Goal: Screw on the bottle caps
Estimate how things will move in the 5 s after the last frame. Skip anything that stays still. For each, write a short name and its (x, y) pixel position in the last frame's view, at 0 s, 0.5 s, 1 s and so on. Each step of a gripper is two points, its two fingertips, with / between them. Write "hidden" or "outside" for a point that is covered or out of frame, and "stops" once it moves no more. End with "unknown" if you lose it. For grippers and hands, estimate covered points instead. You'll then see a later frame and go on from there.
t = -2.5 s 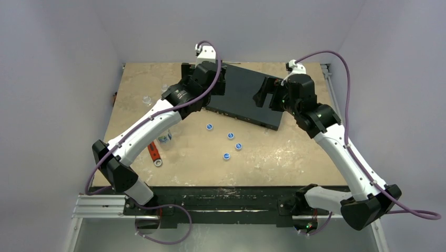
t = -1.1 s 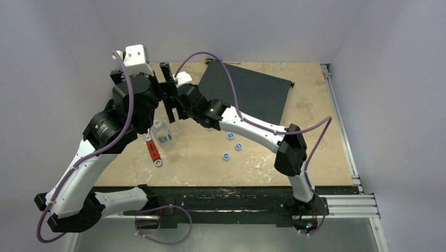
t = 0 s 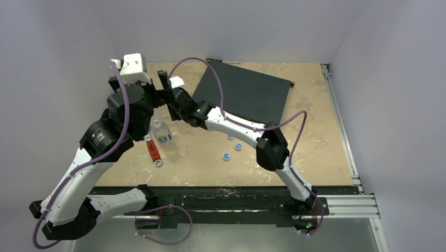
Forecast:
clear plastic bottle: hidden (228, 95) (235, 106) (236, 106) (236, 107) (219, 102) (204, 101) (203, 105) (203, 107) (201, 111) (202, 119)
robot's left gripper: (140, 84)/(169, 81) (178, 93)/(202, 101) (216, 101)/(230, 120) (228, 100)/(238, 116) (233, 102)/(240, 112) (228, 107)/(229, 108) (203, 98)/(204, 99) (201, 105)/(202, 105) (201, 107)/(202, 108) (201, 111)/(201, 112) (201, 114)/(202, 115)
robot's right gripper: (173, 110)/(180, 107) (229, 78)/(237, 78) (235, 91)/(243, 91) (233, 94)/(240, 94) (233, 96)/(240, 96) (231, 94)/(250, 95) (240, 134)/(257, 133) (236, 146)/(245, 145) (235, 145)/(240, 144) (236, 138)/(242, 138) (243, 132)/(249, 131)

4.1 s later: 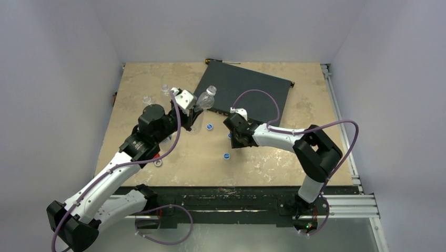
clear plastic bottle: (203, 107) (201, 113) (204, 123) (210, 133) (212, 137) (213, 137) (215, 138) (216, 139) (218, 140) (219, 139) (218, 136)
robot's left gripper: (201, 107)/(202, 108) (200, 112)/(201, 113) (203, 117)/(203, 117) (210, 133)/(211, 134) (214, 135)/(214, 136) (214, 132)/(215, 133) (215, 128)/(216, 129) (219, 131)/(220, 132) (221, 135)/(222, 136) (222, 136)/(223, 137) (219, 132)/(219, 132)
robot's right gripper: (235, 144)/(240, 144) (237, 135)/(243, 135) (243, 128)/(248, 128) (238, 124)/(242, 122) (230, 123)/(233, 122) (229, 122)/(232, 120) (228, 116)/(232, 116) (230, 117)/(234, 115) (229, 119)/(231, 116) (228, 119)/(229, 115) (225, 116)/(227, 113)

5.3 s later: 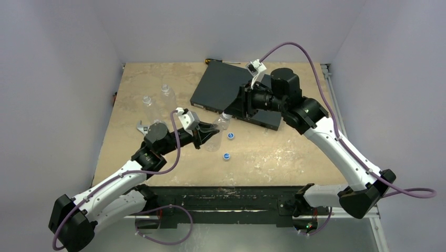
clear plastic bottle: (217, 132) (215, 127) (212, 124) (211, 123) (211, 123) (211, 124) (212, 123) (211, 124) (211, 125) (212, 133) (218, 140)
robot's left gripper: (218, 128)/(219, 129) (216, 124)/(216, 125) (212, 120)/(213, 121) (211, 120)/(212, 121) (212, 120)/(212, 121) (212, 120)/(212, 121) (211, 120)/(212, 121) (211, 121)/(212, 122) (211, 121)/(212, 122) (214, 129)/(215, 130) (219, 137)/(220, 138)
robot's right gripper: (224, 111)/(229, 108) (224, 105)/(238, 102) (220, 107)/(235, 105) (221, 106)/(233, 105) (220, 107)/(227, 107) (218, 106)/(229, 104) (220, 106)/(228, 104) (220, 107)/(228, 105) (220, 107)/(225, 106) (222, 116)/(226, 113) (224, 123)/(226, 118)

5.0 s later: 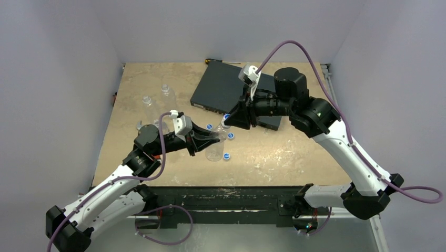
clear plastic bottle: (218, 141) (213, 124) (213, 114) (213, 113) (215, 126) (217, 138) (218, 146) (219, 146) (219, 146) (220, 144) (220, 130)
blue and white bottle cap: (226, 118) (220, 102) (221, 100) (222, 100) (225, 110) (228, 121) (230, 128) (231, 128) (231, 127) (232, 124) (230, 111)
robot's left gripper: (219, 137)/(220, 138) (213, 121)/(214, 122) (212, 112)/(213, 112) (212, 112)/(213, 112) (214, 119)/(215, 120) (218, 137)/(219, 138) (221, 143)/(221, 144) (221, 143)/(222, 144) (221, 142)/(221, 143) (222, 140)/(222, 141) (221, 125)/(221, 126)
robot's right gripper: (223, 123)/(225, 118) (216, 107)/(219, 103) (218, 96)/(223, 95) (218, 95)/(225, 96) (221, 99)/(240, 94) (229, 126)/(234, 110) (230, 129)/(233, 117) (230, 132)/(233, 122) (230, 131)/(232, 123) (231, 129)/(233, 124) (228, 112)/(232, 108)

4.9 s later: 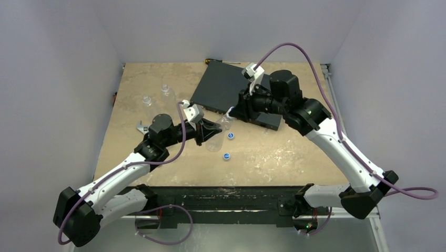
clear plastic bottle: (220, 132) (219, 119) (218, 110) (220, 109) (221, 109) (218, 120) (217, 139) (217, 142) stops
blue and white bottle cap: (231, 111) (227, 105) (225, 99) (228, 96) (230, 93) (228, 103) (230, 124) stops
robot's left gripper: (221, 127)/(221, 128) (217, 119)/(218, 120) (215, 112)/(216, 112) (215, 109)/(216, 109) (220, 112)/(221, 112) (219, 119)/(220, 120) (219, 136)/(219, 137) (219, 138)/(219, 139) (219, 138)/(219, 139) (219, 138)/(219, 139) (218, 141)/(218, 143)
robot's right gripper: (229, 114)/(232, 110) (223, 104)/(228, 103) (223, 96)/(228, 97) (222, 92)/(227, 93) (213, 91)/(232, 94) (227, 101)/(242, 91) (230, 122)/(237, 111) (227, 128)/(233, 120) (230, 126)/(233, 122) stops

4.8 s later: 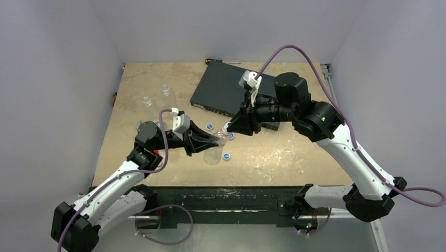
clear plastic bottle: (217, 145) (216, 144) (213, 134) (213, 122) (212, 111) (211, 116) (217, 135) (217, 137) (217, 139) (214, 129) (215, 111)
blue and white bottle cap: (228, 126) (227, 125) (224, 116) hidden hidden (223, 101) (231, 115) (230, 118) (229, 122) (225, 111) (223, 99)
robot's left gripper: (218, 141)/(218, 142) (218, 140)/(218, 141) (215, 129)/(215, 130) (211, 114)/(212, 115) (212, 109)/(213, 110) (211, 117)/(211, 118) (218, 132)/(219, 133) (219, 134)/(219, 135) (219, 135)/(219, 136) (216, 125)/(216, 126) (213, 111)/(214, 112)
robot's right gripper: (228, 128)/(230, 123) (226, 127)/(228, 122) (223, 117)/(227, 113) (219, 100)/(224, 100) (210, 101)/(226, 102) (230, 105)/(248, 99) (231, 122)/(241, 112) (229, 123)/(235, 116) (229, 122)/(232, 118) (224, 114)/(228, 111) (221, 96)/(226, 96)

